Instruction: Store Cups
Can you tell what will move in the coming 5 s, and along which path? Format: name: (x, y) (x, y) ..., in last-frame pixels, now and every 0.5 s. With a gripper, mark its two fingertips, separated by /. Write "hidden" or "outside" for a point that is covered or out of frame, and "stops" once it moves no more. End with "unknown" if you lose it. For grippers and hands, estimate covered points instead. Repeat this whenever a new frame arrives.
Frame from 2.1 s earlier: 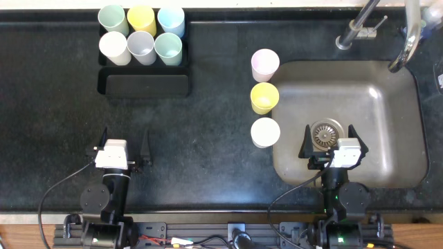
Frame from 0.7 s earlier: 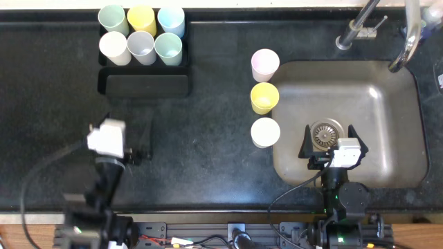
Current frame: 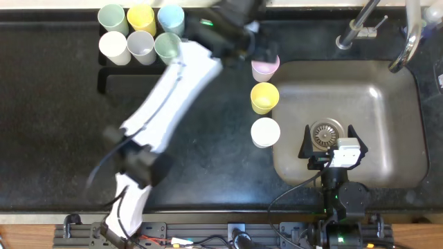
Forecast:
pink cup: (265, 65) (265, 65) (265, 65) (264, 65) (261, 63) (221, 65) (157, 69) (106, 72) (109, 74) stops
robot's left gripper: (236, 41)/(273, 43) (231, 48)/(265, 43) (229, 57)/(263, 52) (229, 68)/(261, 63) (250, 58)/(250, 58) (177, 21)/(177, 21) (93, 77)/(93, 77) (89, 76)/(89, 76) (94, 77)/(94, 77) (94, 80)/(94, 80) (87, 93)/(106, 66)

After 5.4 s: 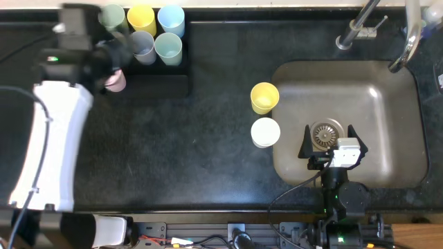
yellow cup: (264, 98) (264, 98) (264, 98) (259, 95) (212, 80) (130, 70) (134, 73) (137, 75) stops
robot's left gripper: (110, 64)/(136, 37) (228, 95)/(261, 86) (229, 101)/(260, 92) (242, 100)/(246, 99) (184, 67)/(185, 67) (116, 79)/(116, 78) (122, 80)/(122, 79) (126, 82)/(126, 81) (116, 94)/(137, 68) (83, 114)/(113, 85) (98, 125)/(134, 122)

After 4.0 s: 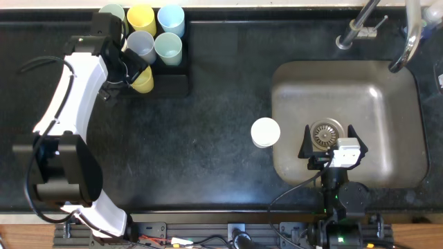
robot's left gripper: (116, 94)/(137, 68) (83, 114)/(113, 85) (98, 125)/(134, 122) (113, 124)/(150, 130) stops
robot's right gripper: (310, 127)/(351, 127) (310, 127)/(351, 127) (310, 127)/(351, 127) (310, 127)/(350, 127) (310, 127)/(350, 127) (310, 127)/(350, 127) (313, 125)/(356, 124) (308, 109)/(353, 102) (277, 120)/(310, 104) (270, 125)/(298, 107) (272, 134)/(298, 116)

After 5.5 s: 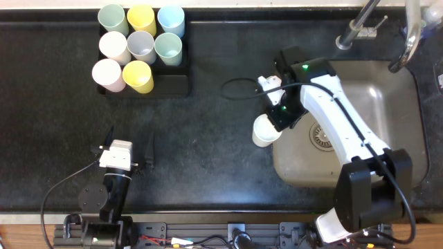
white cup: (267, 130) (219, 74) (167, 57) (170, 57) (171, 68) (172, 75) stops
robot's right gripper: (278, 124)/(278, 124) (259, 71)/(259, 71) (182, 49)/(182, 49) (185, 49)/(185, 49) (185, 60)/(185, 60) (185, 65)/(185, 65) (187, 71)/(187, 71) (187, 72)/(187, 72) (189, 70)/(189, 70) (178, 83)/(199, 57) (210, 46)/(239, 22)

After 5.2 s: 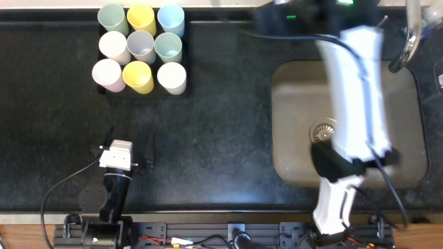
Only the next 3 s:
robot's right gripper: (268, 28)/(309, 7) (291, 107)/(331, 93) (290, 130)/(330, 117) (290, 131)/(328, 121) stops

